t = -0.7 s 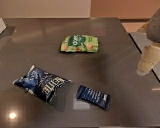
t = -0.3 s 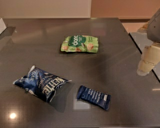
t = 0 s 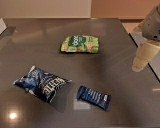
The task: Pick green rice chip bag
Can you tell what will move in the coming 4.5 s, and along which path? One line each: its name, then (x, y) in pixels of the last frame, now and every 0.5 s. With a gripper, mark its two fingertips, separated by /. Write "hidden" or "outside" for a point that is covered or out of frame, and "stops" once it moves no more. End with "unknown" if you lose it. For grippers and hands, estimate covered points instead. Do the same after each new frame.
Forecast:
green rice chip bag: (80, 44) (80, 44) (80, 44) (80, 44) (80, 44) (80, 44) (80, 44) (81, 44) (83, 44) (84, 36)
robot gripper: (136, 70)/(134, 30) (123, 61)/(123, 28) (112, 56)/(112, 26) (101, 54)/(101, 28) (94, 53)/(94, 29) (90, 52)/(90, 31) (87, 52)/(88, 33) (87, 50)/(88, 37) (89, 46)/(90, 40) (91, 38)/(92, 33)

